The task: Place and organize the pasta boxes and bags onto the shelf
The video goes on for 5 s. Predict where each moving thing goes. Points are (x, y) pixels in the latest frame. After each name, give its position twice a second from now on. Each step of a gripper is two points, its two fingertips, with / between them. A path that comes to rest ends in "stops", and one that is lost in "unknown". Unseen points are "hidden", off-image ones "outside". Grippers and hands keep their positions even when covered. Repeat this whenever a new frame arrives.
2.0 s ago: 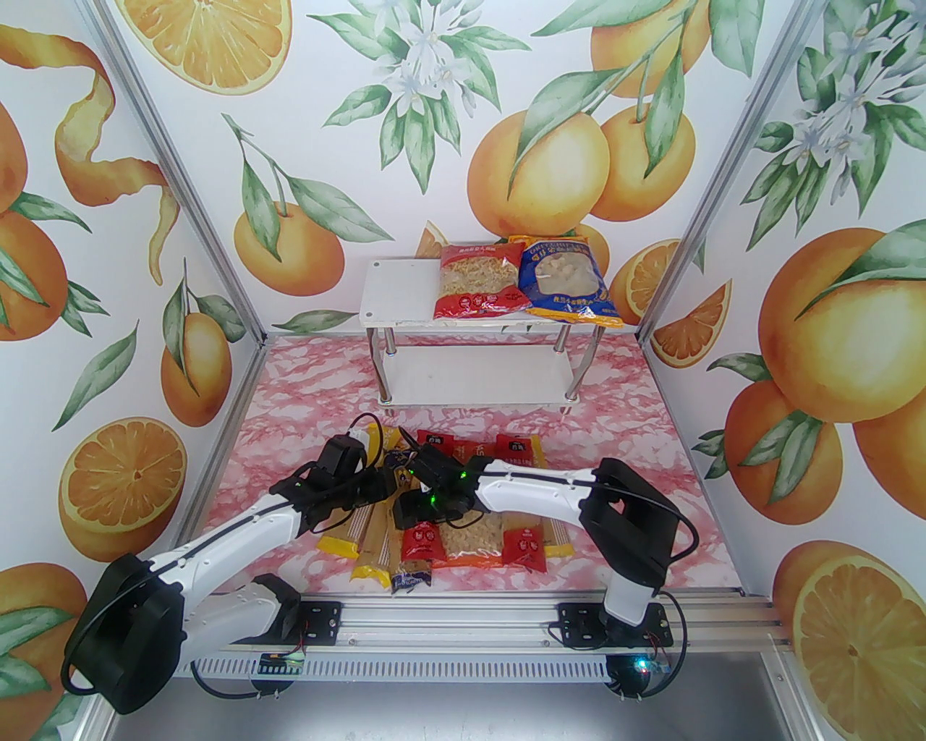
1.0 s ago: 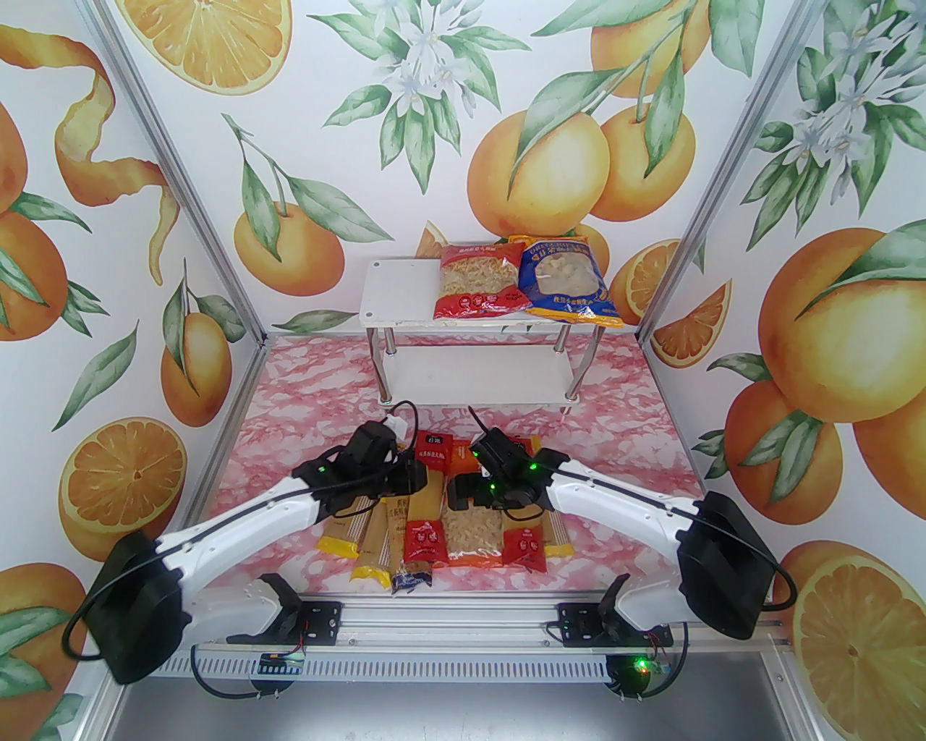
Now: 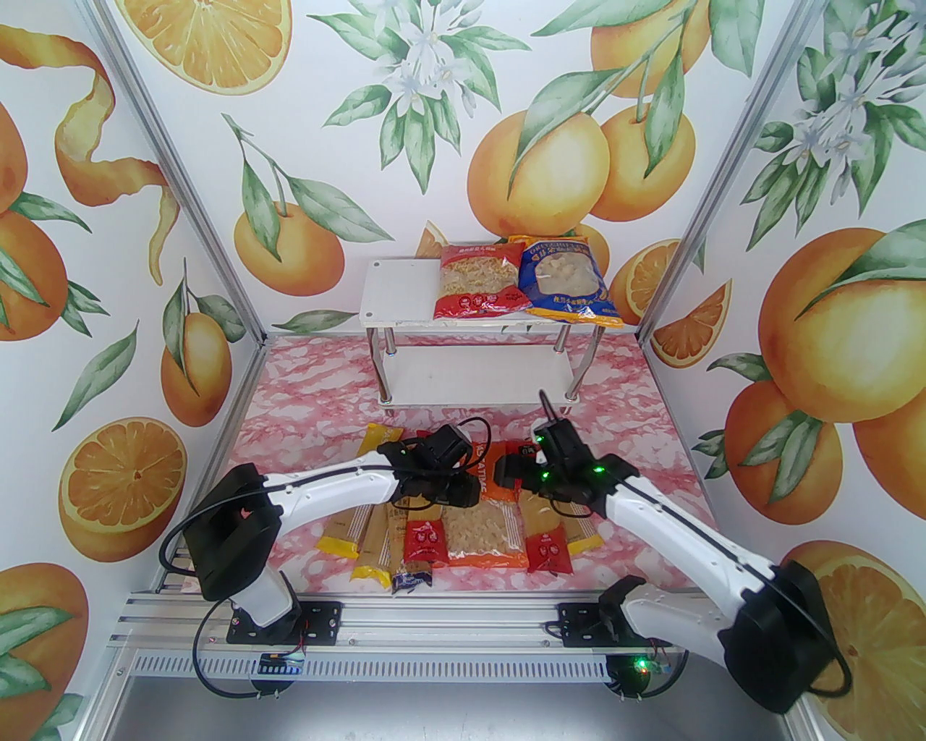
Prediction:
orange pasta bag: (482, 505) (484, 504) (485, 503) (483, 498) (483, 496) (488, 492) (474, 479) (439, 441) (392, 406) (368, 355) (374, 306)
left gripper: (477, 501)/(479, 478) (498, 505)/(499, 478) (505, 507)/(506, 478) (491, 499)/(494, 482) (484, 498)/(487, 486) (483, 490)/(486, 479) (473, 472)/(476, 460) (429, 440)/(432, 429) (378, 402)/(381, 392) (357, 348)/(360, 338) (368, 293)/(371, 285)
right gripper: (498, 485)/(501, 460) (509, 462)/(513, 440) (522, 453)/(526, 431) (526, 453)/(531, 431) (529, 455)/(533, 434) (531, 456)/(535, 434) (532, 455)/(536, 433) (535, 450)/(539, 429) (534, 444)/(539, 423) (529, 437)/(533, 416) (522, 429)/(526, 407)

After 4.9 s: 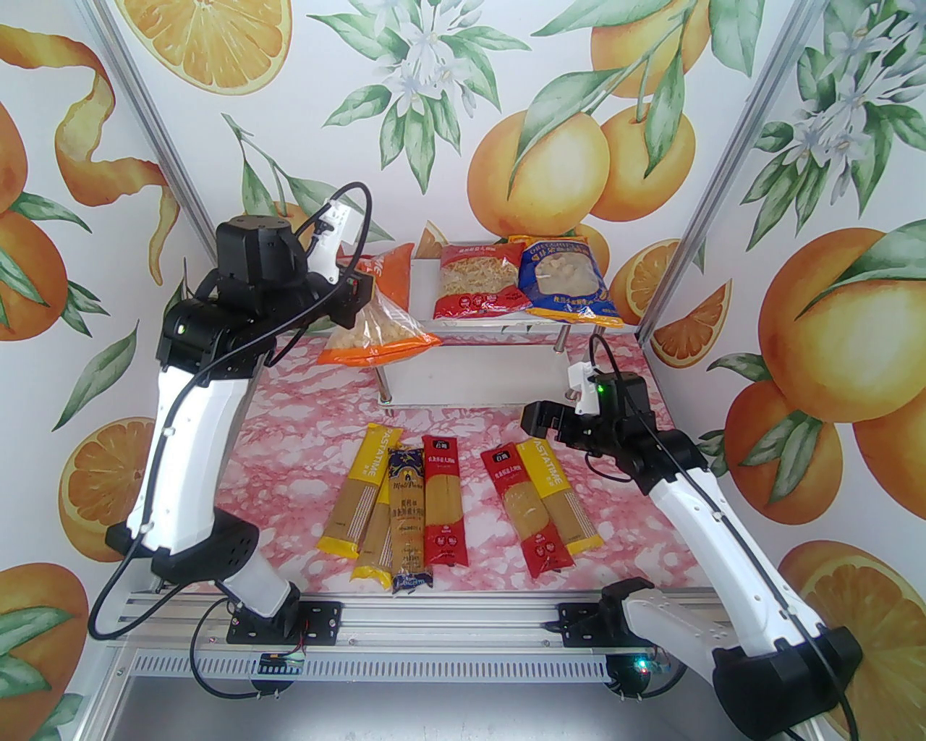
orange pasta bag: (373, 308) (382, 294) (388, 280) (395, 274) (402, 279) (403, 283) stops
left gripper: (368, 295)/(370, 287) (375, 281)/(378, 272) (380, 267)/(383, 259) (388, 260)/(391, 253) (401, 273)/(404, 262) (413, 286)/(412, 259) (409, 272)/(407, 245) (393, 254)/(397, 224) (405, 267)/(410, 240) (417, 279)/(421, 255) (430, 280)/(433, 255)
right gripper: (522, 430)/(527, 408) (518, 423)/(522, 401) (513, 417)/(517, 395) (509, 414)/(514, 392) (509, 415)/(514, 393) (510, 418)/(514, 397) (511, 418)/(515, 397) stops

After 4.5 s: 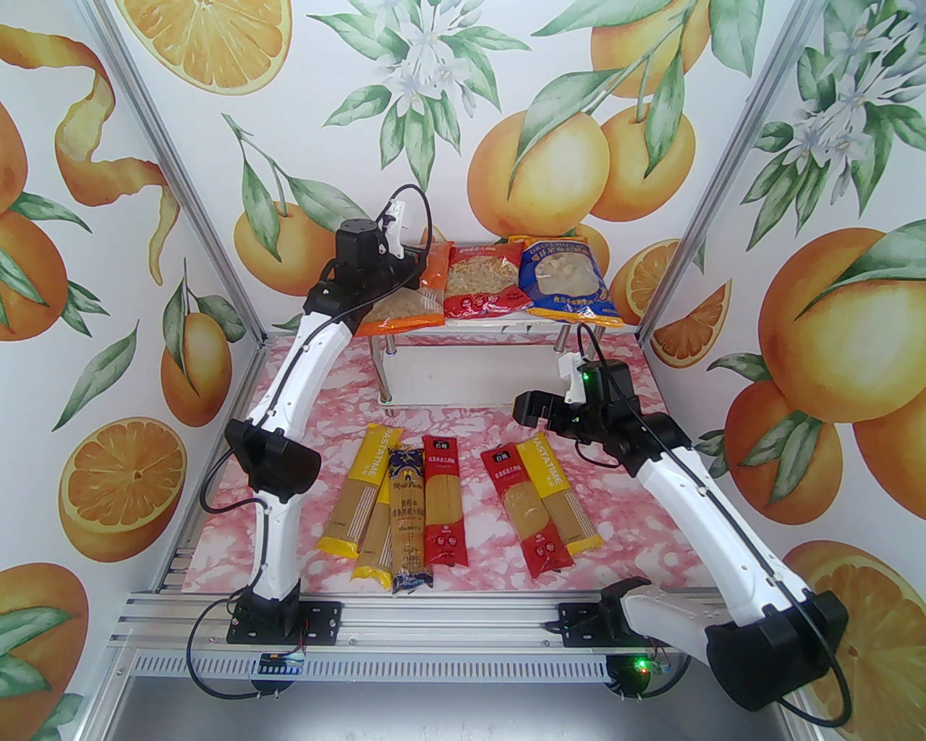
left gripper: (417, 279)/(421, 255) (430, 280)/(434, 255) (443, 280)/(446, 256) (456, 281)/(459, 256) (456, 296)/(461, 270) (411, 412)/(432, 375) (425, 508)/(428, 474) (410, 496)/(415, 461) (405, 484)/(408, 456) (399, 478)/(402, 451) (395, 473)/(398, 446)
right gripper: (515, 421)/(519, 399) (517, 423)/(521, 401) (518, 424)/(522, 402) (519, 425)/(524, 404) (519, 433)/(523, 410) (517, 461)/(521, 437) (507, 527)/(510, 499) (507, 540)/(516, 514) (504, 546)/(531, 527) (512, 545)/(540, 533) (519, 541)/(545, 531)

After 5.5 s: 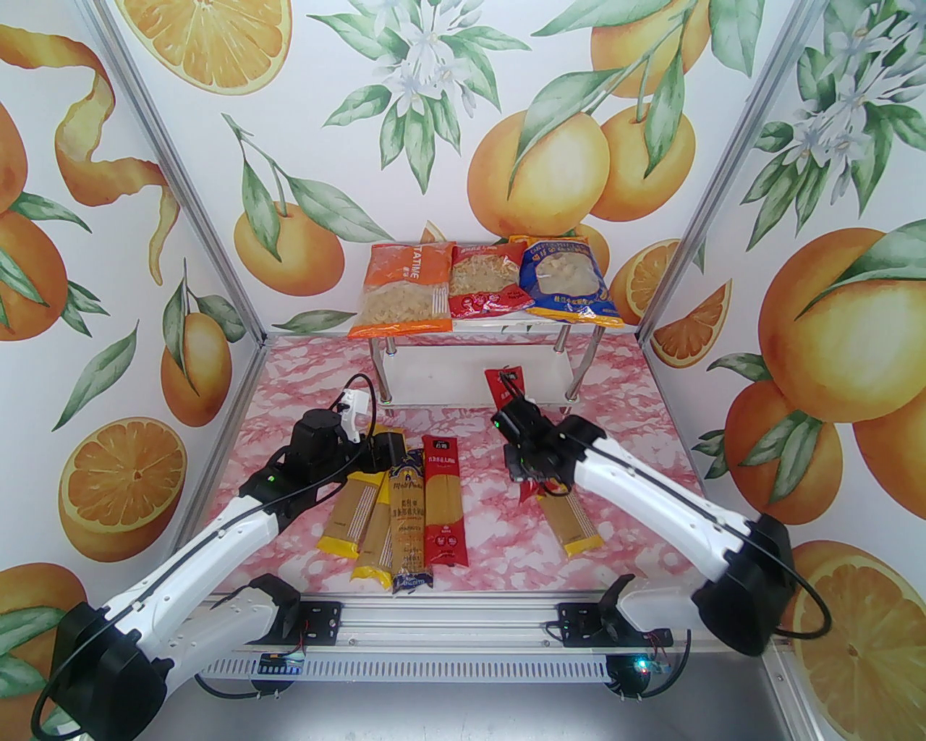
red spaghetti pack: (521, 431) (528, 402) (535, 389) (541, 376) (546, 368) stops
red spaghetti pack: (444, 499) (444, 499) (444, 499) (444, 499) (444, 499) (444, 499) (444, 499) (444, 499) (444, 499) (447, 496) (457, 485)
right gripper: (515, 479)/(541, 472) (519, 440)/(544, 434) (522, 422)/(547, 416) (525, 403)/(550, 399) (516, 411)/(538, 404) (489, 458)/(506, 444) (462, 506)/(473, 484) (442, 535)/(455, 511) (429, 543)/(454, 525) (427, 545)/(458, 532) (444, 536)/(472, 524)

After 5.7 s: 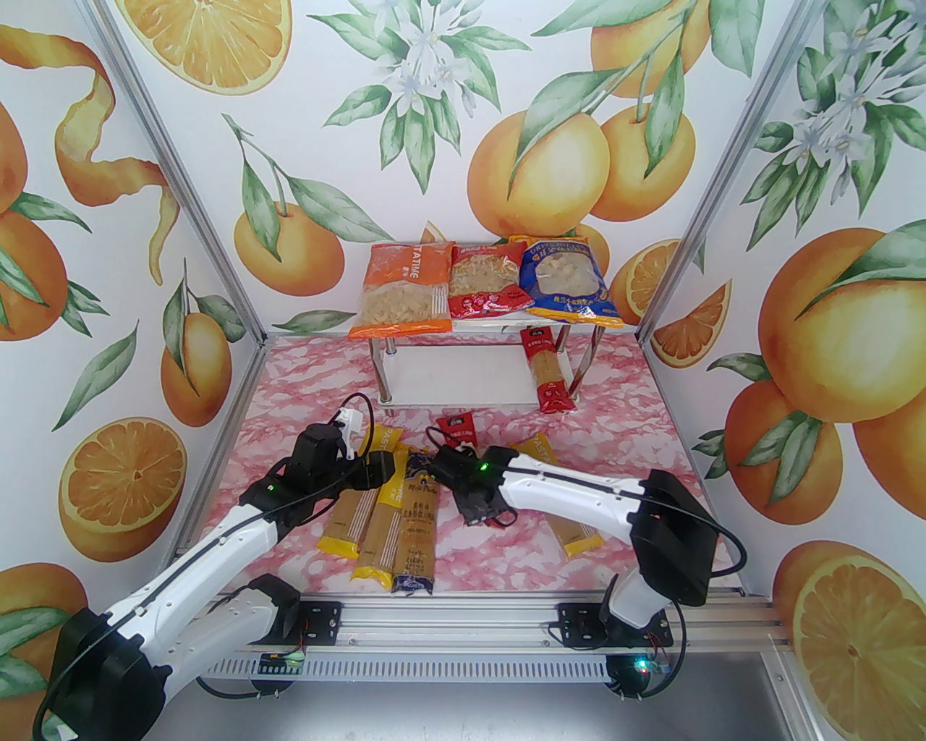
red spaghetti pack: (470, 469) (505, 411) (517, 378) stops
right gripper: (469, 522)/(492, 514) (499, 463)/(522, 456) (506, 420)/(528, 414) (512, 405)/(534, 399) (516, 402)/(537, 396) (513, 402)/(529, 390) (505, 401)/(515, 382) (509, 395)/(517, 375) (512, 398)/(521, 379) (509, 400)/(517, 382) (495, 407)/(502, 386)

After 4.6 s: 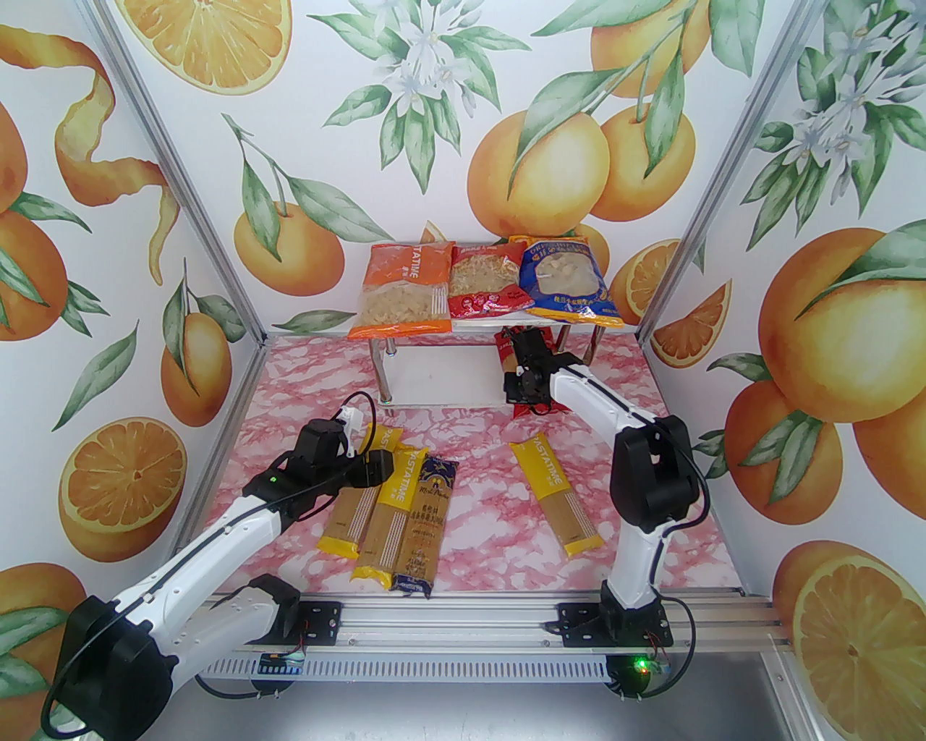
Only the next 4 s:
dark blue spaghetti pack: (425, 525) (425, 525) (425, 525) (425, 525) (425, 525) (430, 523) (449, 514) stops
left gripper: (391, 479)/(392, 453) (386, 482)/(387, 456) (392, 491)/(394, 466) (397, 496)/(399, 471) (391, 492)/(392, 466) (389, 493)/(390, 467) (393, 491)/(395, 465) stops
right gripper: (508, 401)/(517, 382) (492, 409)/(499, 388) (442, 486)/(449, 461) (397, 557)/(408, 531) (391, 567)/(416, 547) (404, 567)/(437, 555) (432, 560)/(464, 548) stops

